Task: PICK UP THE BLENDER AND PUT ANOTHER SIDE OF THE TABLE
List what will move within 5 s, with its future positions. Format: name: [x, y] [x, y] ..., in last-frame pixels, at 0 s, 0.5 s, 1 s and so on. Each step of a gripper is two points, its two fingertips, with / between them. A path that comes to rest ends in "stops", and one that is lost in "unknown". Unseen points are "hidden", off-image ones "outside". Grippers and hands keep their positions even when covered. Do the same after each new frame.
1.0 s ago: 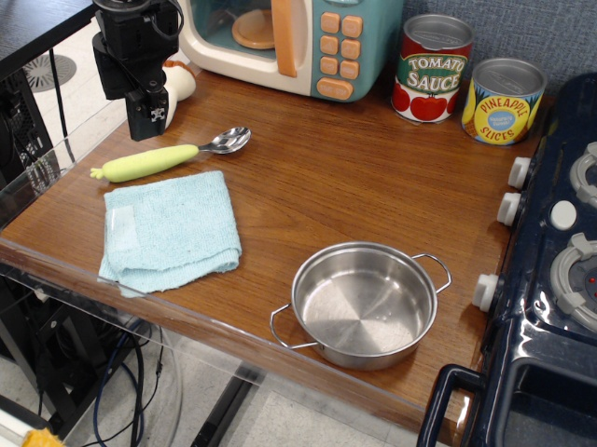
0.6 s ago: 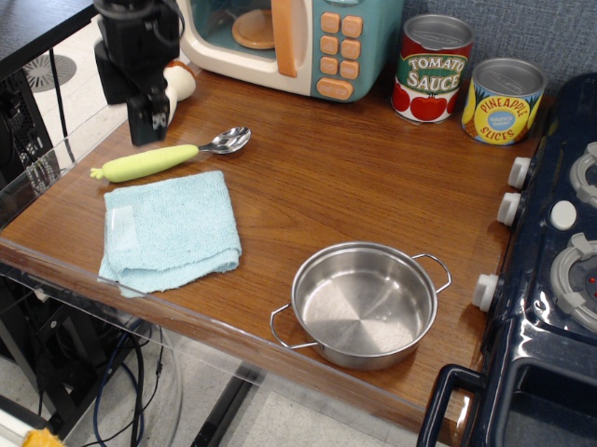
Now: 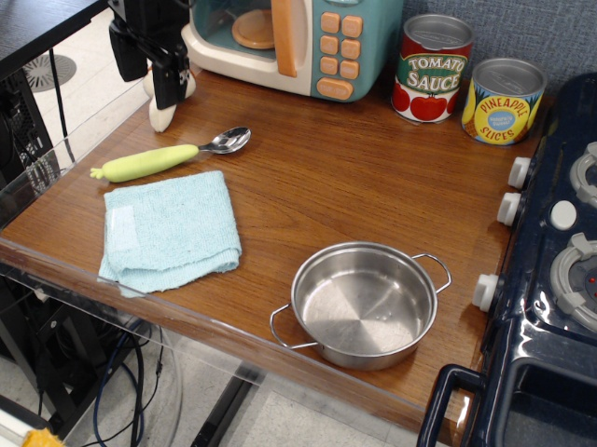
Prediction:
white plush mushroom with brown cap: [170, 93] [170, 93] [170, 93] [170, 92] [171, 90] [169, 83] [167, 42] [298, 78] [419, 127] [453, 155] [449, 159]
black robot gripper: [132, 78]/[169, 106] [128, 86]/[169, 108] [127, 109]/[170, 126] [135, 111]/[165, 123] [143, 114]/[160, 121] [138, 108]/[153, 115] [130, 73]/[144, 81] [253, 108]/[266, 115] [368, 153]/[382, 161] [408, 175]/[421, 188] [404, 169]/[423, 194]

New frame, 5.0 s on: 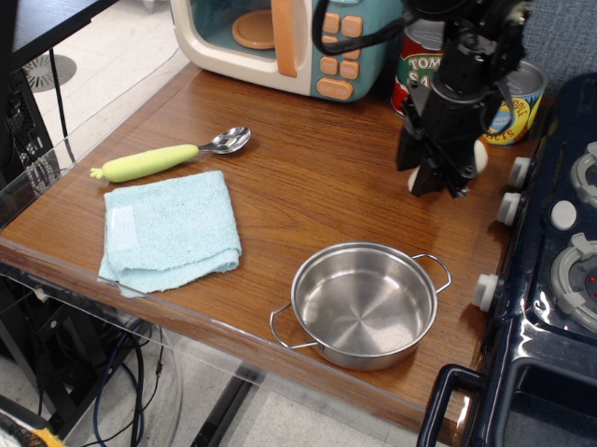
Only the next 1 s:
black robot gripper: [404, 169]/[423, 194] [388, 130]/[418, 173] [376, 97]/[406, 146]

